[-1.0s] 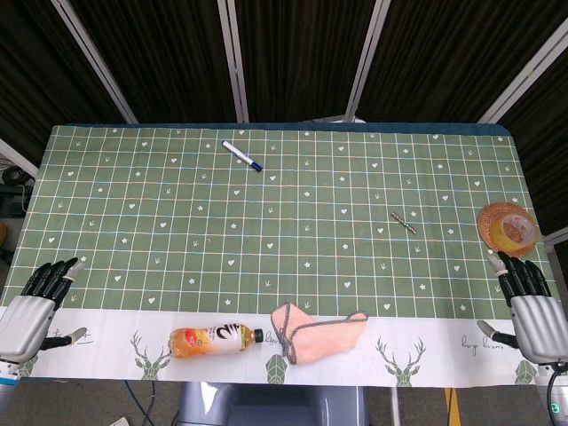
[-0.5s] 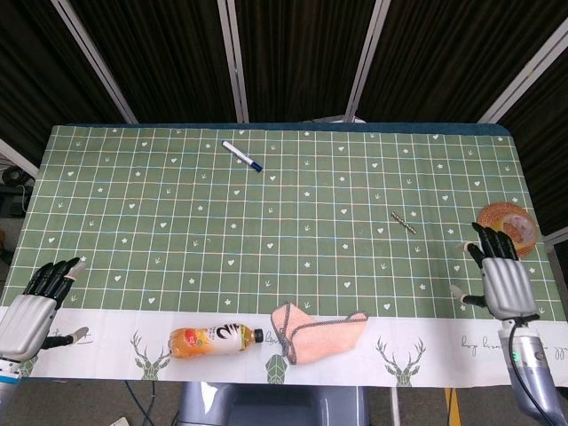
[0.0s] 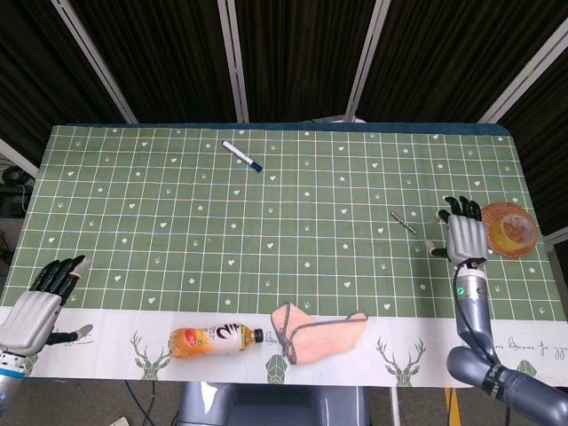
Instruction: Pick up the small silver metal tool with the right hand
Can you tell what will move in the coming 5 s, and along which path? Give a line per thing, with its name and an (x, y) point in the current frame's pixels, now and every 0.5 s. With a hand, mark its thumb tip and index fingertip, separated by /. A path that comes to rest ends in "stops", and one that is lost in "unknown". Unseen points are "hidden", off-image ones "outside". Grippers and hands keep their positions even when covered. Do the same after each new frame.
small silver metal tool: (404, 223) (404, 223) (404, 223) (404, 223) (404, 223) (403, 223) (402, 224) (398, 219) (387, 217) (381, 222) (382, 221)
right robot hand: (427, 241)/(438, 214) (416, 238)/(426, 216) (410, 234)/(421, 215) (409, 233)/(421, 214) (413, 233)/(424, 215) (409, 232)/(418, 216) (411, 230)/(414, 223) (409, 225)/(412, 219) (399, 221)/(403, 215) (387, 224)/(388, 218) (377, 228)/(379, 221)

